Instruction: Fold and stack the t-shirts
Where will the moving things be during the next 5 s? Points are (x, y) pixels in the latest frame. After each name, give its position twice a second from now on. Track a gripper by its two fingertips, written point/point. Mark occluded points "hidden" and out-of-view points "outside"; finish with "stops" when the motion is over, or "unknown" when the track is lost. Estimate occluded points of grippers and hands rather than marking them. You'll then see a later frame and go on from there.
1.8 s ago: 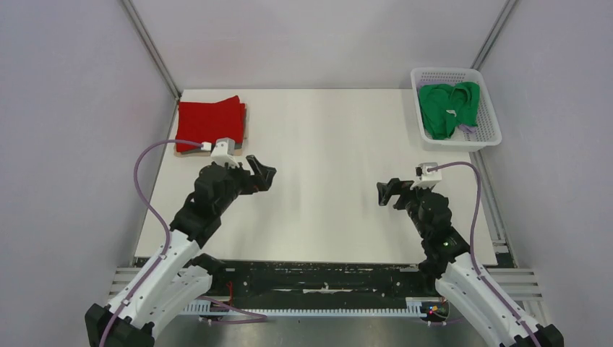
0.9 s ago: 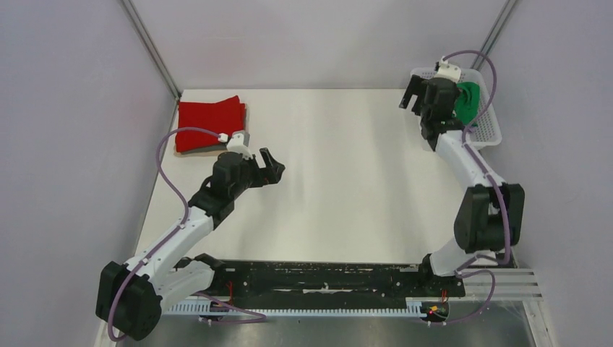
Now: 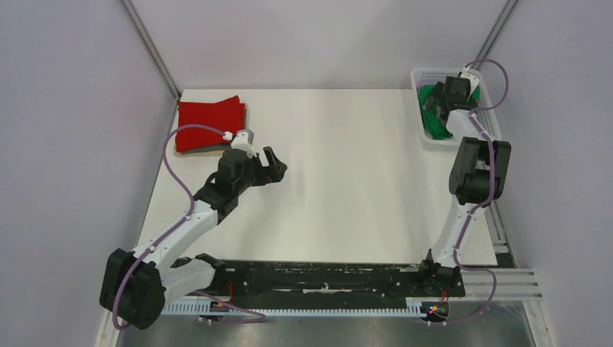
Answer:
green t-shirt: (447, 108) (447, 108) (447, 108) (445, 104) (430, 100) (387, 90) (352, 161) (354, 165) (357, 165) (357, 164) (347, 164)
robot's left gripper: (263, 169)/(285, 166) (262, 169)/(285, 166) (260, 171)/(283, 167) (259, 170)/(282, 167) (255, 168)/(278, 164) (250, 170)/(273, 167) (248, 175)/(272, 170) (266, 183)/(288, 178) (292, 180)/(309, 177) (304, 170)/(304, 170) (286, 169)/(286, 169)
robot's right gripper: (434, 107)/(457, 119) (429, 101)/(452, 111) (436, 107)/(442, 109) (443, 101)/(443, 101) (438, 54)/(438, 54) (371, 40)/(371, 40) (345, 107)/(349, 106) (367, 161)/(392, 159) (324, 207)/(347, 195) (309, 212)/(329, 198) (343, 200)/(343, 200)

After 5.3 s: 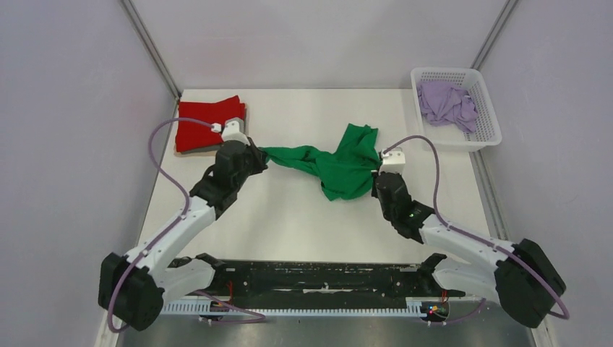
green t-shirt: (338, 165) (315, 143) (305, 156) (304, 186) (309, 192) (311, 193) (314, 193) (330, 194) (329, 195) (329, 195) (331, 189)
robot's left gripper: (265, 153)/(265, 153) (217, 90)/(217, 90) (117, 105)/(117, 105) (180, 72)/(181, 71) (239, 138)/(263, 131) (263, 127)/(287, 119) (278, 166)/(298, 156) (308, 223)/(328, 218) (354, 237)/(371, 235) (314, 197)/(338, 194) (310, 198)/(330, 190)
robot's right gripper: (378, 174)/(378, 174) (431, 97)/(431, 97) (500, 66)/(501, 65) (447, 50)/(447, 50) (370, 125)/(395, 117) (357, 154)/(383, 149) (343, 196)/(367, 190) (332, 150)/(355, 147) (302, 150)/(320, 138) (343, 142)/(367, 132) (353, 192)/(376, 187)

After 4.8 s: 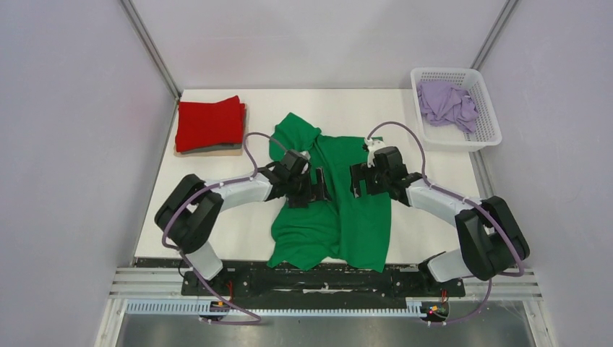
green t-shirt: (329, 195) (333, 177) (334, 154) stops
robot's left gripper: (308, 205)/(330, 200) (310, 175)/(329, 165) (302, 150)/(321, 140) (286, 166)/(309, 160) (254, 223)/(279, 216) (260, 222)/(276, 216) (270, 217)/(270, 217) (276, 214)/(276, 214) (278, 214)/(278, 214) (277, 213)/(277, 213) (275, 208)/(275, 208)
robot's right gripper: (351, 189)/(374, 182) (355, 166)/(379, 164) (370, 139)/(394, 140) (383, 143)/(409, 144) (381, 179)/(405, 182) (380, 182)/(404, 185) (383, 184)/(408, 188) (385, 205)/(411, 208) (385, 208)/(408, 209) (388, 208)/(401, 208) (394, 207)/(394, 207)

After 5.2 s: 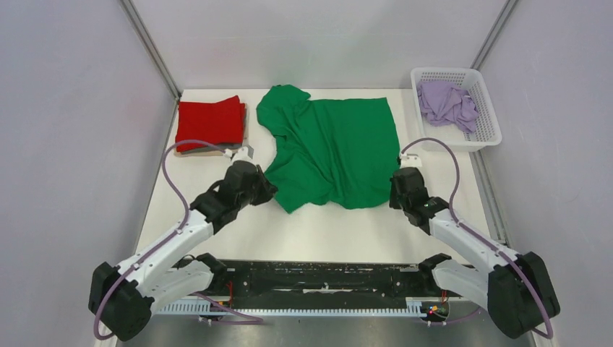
green t-shirt: (332, 150) (311, 137) (286, 169) (306, 188) (322, 205) (329, 211) stops
robot's left gripper: (276, 188)/(276, 188) (231, 118)/(231, 118) (137, 98)/(137, 98) (118, 106)/(118, 106) (256, 91)/(256, 91) (269, 118)/(269, 118) (269, 110)/(285, 106) (267, 121)/(290, 114) (283, 139)/(303, 130) (289, 140)/(308, 131) (302, 126)/(319, 115)
robot's right gripper: (394, 195)/(394, 195) (416, 131)/(416, 131) (459, 110)/(459, 110) (470, 118)/(470, 118) (419, 142)/(419, 142) (410, 157)/(410, 157) (402, 139)/(411, 140) (388, 133)/(414, 135) (374, 153)/(400, 152) (374, 158)/(399, 157) (375, 159)/(400, 158)

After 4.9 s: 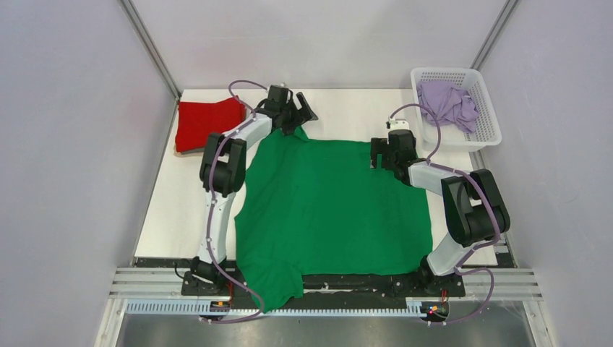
green t-shirt: (329, 208) (329, 207) (329, 207) (329, 207) (329, 207) (329, 207) (328, 205) (323, 190) (324, 176) (325, 171) (325, 171)
robot's left gripper: (300, 130)/(317, 119) (305, 112)/(322, 100) (296, 124)/(318, 116) (313, 131)/(333, 123) (319, 126)/(338, 118) (289, 136)/(311, 130) (280, 145)/(301, 138) (275, 131)/(295, 122) (277, 119)/(295, 107) (280, 115)/(297, 103) (288, 123)/(313, 115)
robot's right gripper: (375, 159)/(400, 158) (376, 159)/(401, 158) (380, 158)/(406, 158) (380, 160)/(406, 160) (380, 160)/(406, 160) (378, 164)/(403, 164) (373, 166)/(398, 165) (365, 149)/(388, 149) (364, 133)/(387, 134) (366, 124)/(389, 126) (371, 144)/(397, 143)

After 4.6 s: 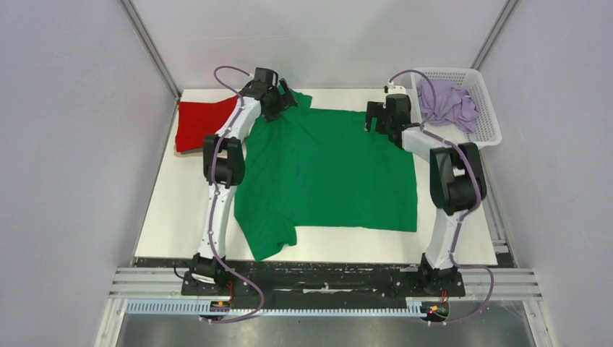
robot's left gripper: (281, 117)/(299, 106) (281, 144)/(308, 138) (239, 245)/(266, 235) (247, 262)/(261, 255) (254, 259)/(263, 255) (263, 256)/(263, 256) (263, 259)/(263, 259) (263, 262)/(263, 262) (263, 261)/(263, 261) (263, 262)/(263, 262) (259, 269)/(259, 269)
robot's right gripper: (368, 123)/(392, 124) (374, 165)/(400, 166) (386, 184)/(411, 189) (388, 189)/(413, 195) (389, 190)/(415, 196) (394, 191)/(420, 198) (403, 205)/(423, 213) (407, 217)/(418, 221) (407, 221)/(419, 225) (407, 225)/(413, 227) (412, 228)/(412, 228)

